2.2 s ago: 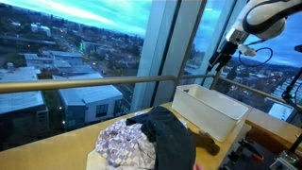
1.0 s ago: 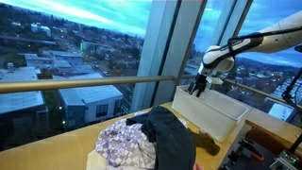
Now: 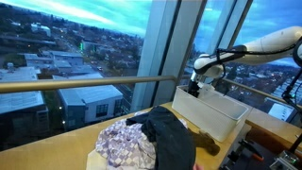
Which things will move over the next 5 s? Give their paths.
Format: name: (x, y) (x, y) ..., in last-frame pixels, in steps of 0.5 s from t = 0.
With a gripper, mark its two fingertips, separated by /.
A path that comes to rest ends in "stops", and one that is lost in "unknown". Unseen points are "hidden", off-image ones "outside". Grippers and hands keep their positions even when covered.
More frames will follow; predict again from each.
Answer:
red radish plush with green leaves: hidden hidden (192, 82) (188, 84) (186, 89) (196, 121) (209, 154) stops
gripper: (191, 105)/(184, 105) (191, 103)/(189, 103) (194, 79)/(192, 79) (191, 68)/(190, 67) (190, 87)/(188, 87) (207, 104)/(200, 106) (224, 83)/(217, 82) (237, 71)/(231, 69) (236, 71)/(231, 69) (236, 71)/(231, 69) (236, 65)/(230, 62)

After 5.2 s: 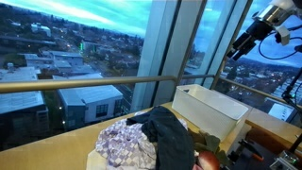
gripper: (234, 60)/(228, 57) (231, 63)/(226, 62) (223, 75)/(218, 75) (216, 78)/(212, 78) (210, 82)/(206, 82) (212, 84)/(208, 84) (212, 84)/(208, 84) (213, 86)/(209, 86) (215, 88)/(212, 89) (219, 89)/(217, 90) (217, 93)/(214, 95)

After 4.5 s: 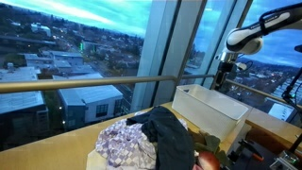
gripper: (219, 88)/(217, 90) (216, 94)/(213, 96) (194, 99)/(190, 102) (186, 100)/(182, 104) (184, 106)/(180, 109) (186, 106)/(184, 107) (185, 106)/(184, 107) (178, 103)/(176, 105) (180, 107)/(177, 109) (181, 107)/(178, 109) (177, 107)/(175, 108)

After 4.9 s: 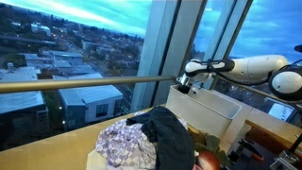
white plastic basket: (203, 110) (202, 109) (201, 109) (198, 107) (195, 105) stops
small cream sock: hidden hidden hidden hidden (170, 82) (151, 80) (147, 92) (144, 105) (156, 114) (164, 120) (177, 128)
gripper: (177, 107)/(175, 108) (176, 107)/(174, 108) (175, 108)/(174, 108) (177, 103)/(177, 103) (171, 83)/(171, 83) (152, 77)/(152, 77) (134, 92)/(134, 92) (142, 101)/(142, 101) (158, 110)/(158, 110) (175, 122)/(170, 128) (201, 115)/(193, 126)

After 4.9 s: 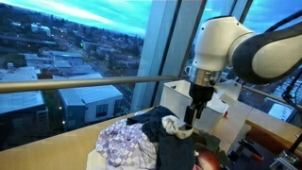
small cream sock: (176, 127) (178, 130) (175, 136) (171, 138) (167, 136) (163, 133) (176, 107) (200, 73) (231, 44) (254, 19) (241, 29)
dark navy garment: (168, 136) (168, 136) (167, 138) (166, 138) (165, 137) (164, 136) (177, 111) (201, 77) (233, 49) (256, 24) (242, 33)
purple checkered cloth: (132, 143) (132, 143) (132, 143) (131, 143) (130, 141) (129, 139) (142, 127) (170, 108) (208, 82) (232, 62) (223, 67)
pink and orange cloth: (178, 166) (178, 166) (178, 166) (177, 165) (175, 161) (172, 158) (171, 156) stops
gripper: (195, 118)/(188, 129) (201, 104)/(194, 114) (186, 104)/(180, 113) (165, 136)/(161, 149) (159, 139)/(154, 147) (159, 138)/(157, 141) (173, 110)/(173, 110) (198, 75)/(198, 76) (231, 48)/(231, 48) (259, 15)/(259, 15) (240, 32)/(239, 32)

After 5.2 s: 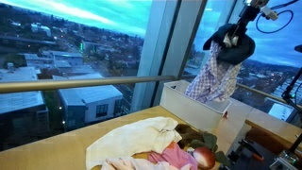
small cream sock: (230, 41) (212, 66) (197, 99) hidden hidden hidden hidden hidden hidden hidden hidden
dark navy garment: (232, 44) (214, 70) (201, 97) (195, 100) stops
purple checkered cloth: (214, 78) (204, 88) hidden hidden hidden hidden hidden hidden hidden hidden hidden
white towel: (133, 140) (133, 140) (133, 140) (133, 140) (133, 140) (133, 140) (130, 141) (129, 140) (130, 137) (143, 121) (167, 97)
pink and orange cloth: (170, 154) (170, 154) (170, 154) (170, 154) (170, 154) (170, 154) (169, 154) (167, 153) (165, 152) (161, 146) (158, 141)
gripper: (230, 43)/(230, 43) (213, 68)/(213, 68) (212, 73)/(209, 73) (205, 69)/(200, 69) (184, 82)/(180, 84) (169, 109)/(166, 116) (157, 121)/(154, 131) (154, 125)/(151, 133) (152, 125)/(152, 127) (157, 104)/(157, 105) (179, 74)/(179, 74)

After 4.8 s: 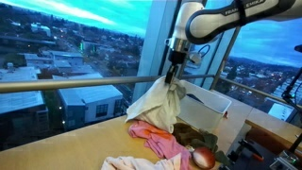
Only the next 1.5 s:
white towel: (159, 104) (178, 87) (198, 71) (211, 60)
gripper: (169, 85)/(169, 85) (195, 58)/(195, 58) (220, 37)/(220, 37) (218, 39)/(218, 39)

